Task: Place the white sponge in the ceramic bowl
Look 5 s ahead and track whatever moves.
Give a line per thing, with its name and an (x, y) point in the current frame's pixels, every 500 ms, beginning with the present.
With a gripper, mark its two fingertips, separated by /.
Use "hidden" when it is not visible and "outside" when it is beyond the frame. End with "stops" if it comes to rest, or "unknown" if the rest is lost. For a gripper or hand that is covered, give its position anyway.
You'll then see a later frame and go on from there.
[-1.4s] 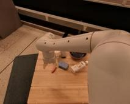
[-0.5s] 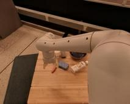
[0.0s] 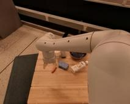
robot's right gripper: (46, 69)/(58, 68) (46, 69)/(58, 68) (46, 69)/(58, 67) (51, 59)/(63, 56) (55, 53)/(64, 47) (56, 55)/(64, 48) (56, 58)/(61, 50) (59, 59)/(62, 51) (63, 61)/(66, 53) (63, 61)/(66, 53) (61, 65)/(63, 56)

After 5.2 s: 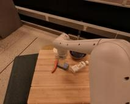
blue-gray sponge: (63, 65) (63, 65) (63, 65) (63, 65) (63, 65) (65, 64) (67, 63) (69, 61) (72, 56) (77, 51) (80, 50)
robot's right gripper: (61, 67)/(63, 57) (60, 67)/(62, 58) (61, 69)/(62, 60) (61, 70)/(62, 62) (61, 70)/(62, 62) (62, 67)/(63, 65) (67, 63)/(67, 63) (67, 63)/(68, 62) (71, 55)/(71, 54) (78, 52)/(78, 51) (78, 51)/(79, 50)

